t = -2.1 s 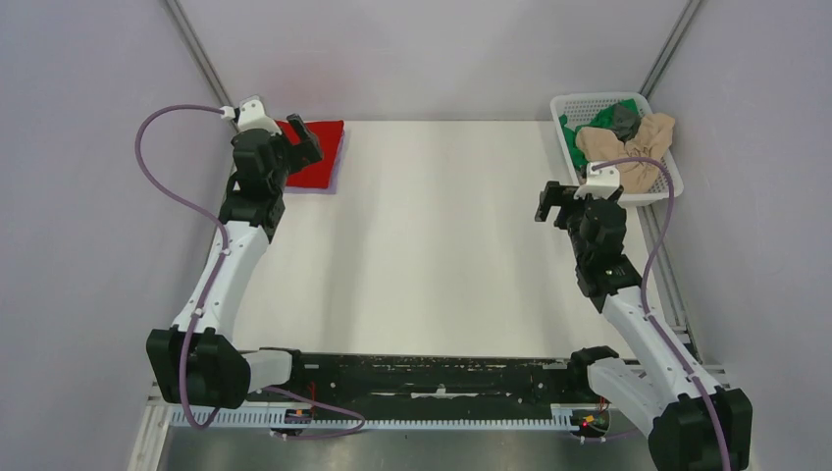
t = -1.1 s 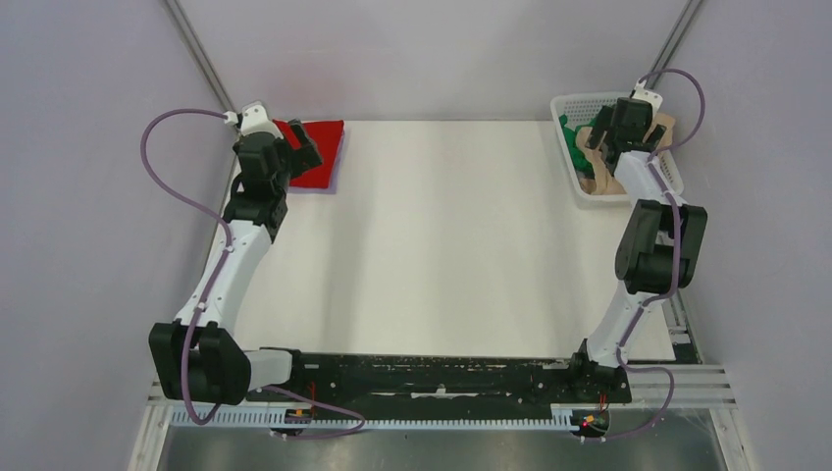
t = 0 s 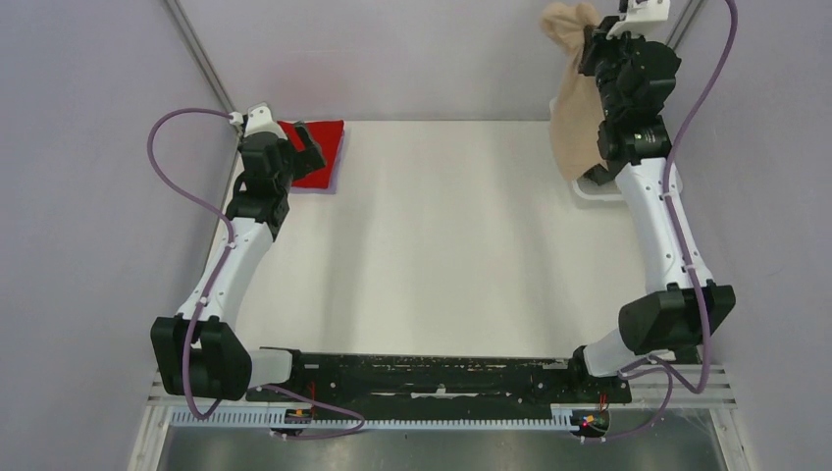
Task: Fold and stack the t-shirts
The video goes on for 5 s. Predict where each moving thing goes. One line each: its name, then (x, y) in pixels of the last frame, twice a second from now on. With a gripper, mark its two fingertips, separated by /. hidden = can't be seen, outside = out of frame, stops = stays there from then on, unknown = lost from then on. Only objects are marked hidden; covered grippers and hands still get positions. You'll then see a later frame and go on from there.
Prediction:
tan t-shirt: (582, 98) (435, 160) (447, 229) (455, 229) (459, 228) (461, 227) (461, 229) (464, 233) (462, 187) (430, 184) (432, 207)
robot's left gripper: (282, 159)/(317, 146) (283, 164)/(317, 150) (312, 198)/(342, 182) (356, 283)/(387, 278) (373, 255)/(387, 252) (379, 243)/(379, 243) (375, 221)/(375, 221) (366, 197)/(366, 197) (291, 99)/(291, 99) (190, 104)/(190, 104) (204, 100)/(204, 100)
robot's right gripper: (590, 26)/(591, 26) (462, 68)/(462, 68) (537, 196)/(571, 204) (475, 227)/(507, 209) (455, 253)/(481, 227) (513, 229)/(550, 226) (509, 228)/(533, 232) (526, 200)/(526, 200) (614, 100)/(614, 100) (717, 63)/(718, 63) (735, 41)/(736, 41)

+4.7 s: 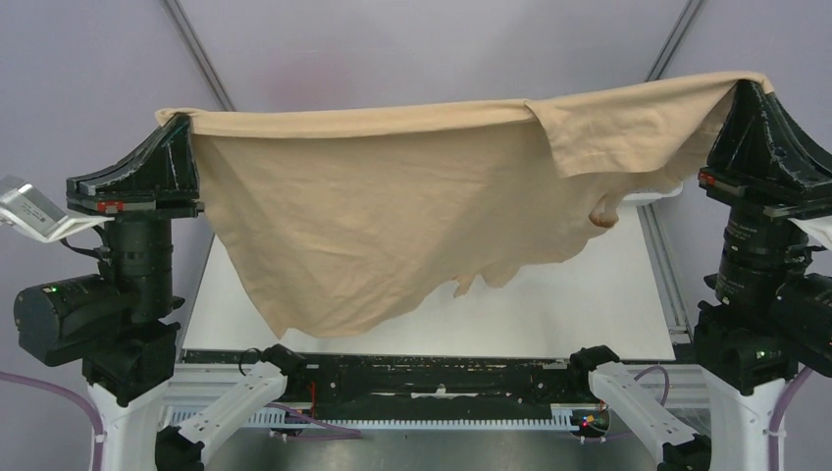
tan t-shirt: (420, 190) (437, 215) (444, 237) (439, 256) (439, 256) (440, 255) (440, 251) stops
robot's left gripper: (182, 108)/(182, 108) (251, 88)/(251, 88) (309, 176)/(330, 166) (309, 157)/(340, 141) (342, 185)/(372, 173) (345, 183)/(373, 171) (338, 147)/(365, 133) (332, 157)/(360, 142) (306, 256)/(336, 236) (289, 329)/(308, 300) (296, 325)/(306, 305)
robot's right gripper: (754, 66)/(755, 66) (668, 28)/(668, 28) (533, 140)/(536, 140) (500, 153)/(535, 153) (482, 189)/(513, 188) (473, 168)/(503, 167) (470, 109)/(499, 114) (492, 144)/(525, 145) (504, 180)/(539, 180) (505, 188)/(540, 189) (505, 188)/(541, 188)

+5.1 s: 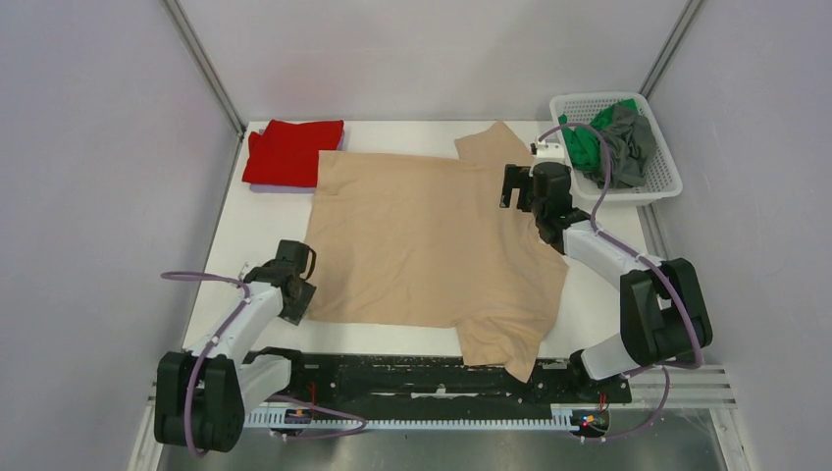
tan t-shirt: (441, 245) (441, 245) (441, 245) (441, 245) (441, 245) (441, 244) (441, 243) (441, 240) (443, 229) (442, 221) (441, 216)
robot's left gripper: (298, 317)/(306, 300) (304, 304)/(304, 304) (306, 306)/(306, 306) (306, 301)/(306, 301) (306, 303)/(306, 303) (306, 302)/(306, 302) (304, 302)/(304, 302) (303, 309)/(303, 309) (305, 295)/(305, 295) (311, 262)/(311, 262) (308, 240)/(312, 234)
robot's right gripper: (506, 189)/(542, 190) (508, 200)/(546, 199) (473, 294)/(501, 277) (487, 371)/(504, 349) (497, 367)/(514, 353) (487, 336)/(503, 325) (489, 342)/(502, 332) (501, 351)/(502, 351) (511, 301)/(511, 300) (517, 252)/(517, 251) (499, 218)/(501, 215)

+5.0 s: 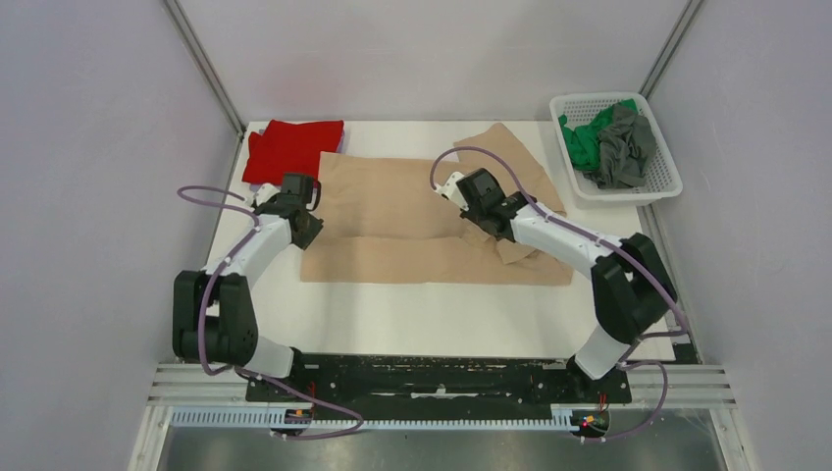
tan t-shirt: (441, 216) (441, 216) (441, 216) (438, 209) (438, 209) (438, 210) (438, 210) (439, 220) (438, 248) (438, 268) (438, 275)
robot's left gripper: (307, 240)/(313, 233) (300, 226)/(323, 198) (322, 262)/(347, 238) (318, 264)/(343, 241) (312, 264)/(337, 241) (313, 249)/(339, 225) (319, 250)/(344, 227) (328, 252)/(353, 230) (313, 294)/(340, 271) (304, 318)/(331, 293) (297, 317)/(324, 291)
robot's right gripper: (498, 217)/(501, 212) (480, 204)/(511, 181) (462, 285)/(486, 263) (477, 225)/(507, 212) (485, 195)/(515, 185) (459, 237)/(486, 228) (455, 206)/(485, 197) (482, 265)/(513, 255) (482, 307)/(513, 295) (477, 338)/(509, 322) (478, 329)/(512, 313)

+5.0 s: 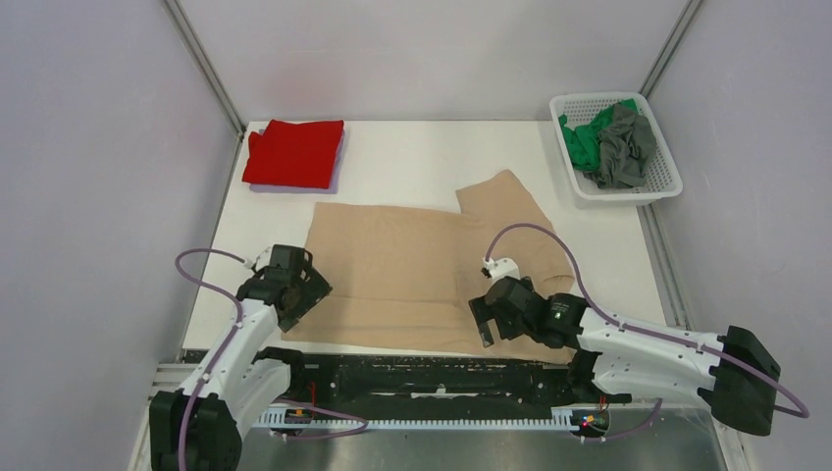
robot's left gripper: (297, 318)/(325, 292) (293, 251)/(321, 226) (307, 207)/(329, 190) (308, 214)/(326, 201) (315, 210)/(320, 207) (317, 213)/(317, 213) (317, 212)/(317, 212) (317, 212)/(317, 212) (316, 210)/(316, 210) (317, 216)/(317, 216) (312, 240)/(312, 240)
robot's right gripper: (480, 332)/(514, 316) (475, 245)/(514, 236) (503, 223)/(541, 220) (507, 222)/(544, 221) (511, 219)/(548, 219) (501, 169)/(536, 171) (488, 167)/(517, 167) (499, 178)/(514, 178) (500, 162)/(500, 161) (506, 186)/(506, 186) (521, 215)/(522, 215)

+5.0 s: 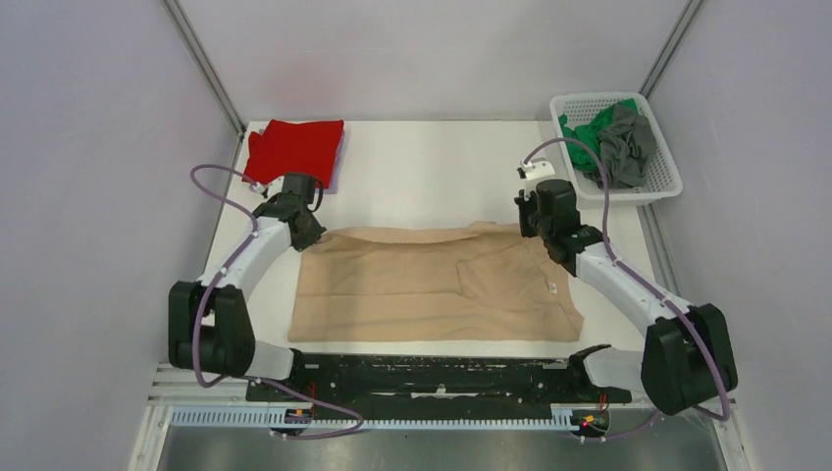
tan t-shirt: (435, 284) (435, 291) (435, 294) (435, 294) (435, 295) (433, 295) (433, 295) (430, 285) (426, 255) (441, 234) (445, 229)
robot's left gripper: (311, 240)/(311, 240) (302, 255)/(302, 255) (288, 285)/(307, 270) (291, 271)/(318, 244) (325, 277)/(350, 254) (312, 277)/(339, 253) (328, 268)/(356, 248) (341, 288)/(371, 271) (365, 289)/(395, 276) (435, 290)/(465, 286) (399, 304)/(433, 305)
robot's right gripper: (522, 215)/(523, 215) (534, 239)/(534, 238) (517, 294)/(526, 292) (497, 298)/(530, 287) (481, 302)/(510, 290) (470, 343)/(490, 324) (477, 325)/(504, 308) (487, 288)/(517, 289) (468, 185)/(493, 189) (438, 143)/(461, 148) (459, 148)/(491, 148)

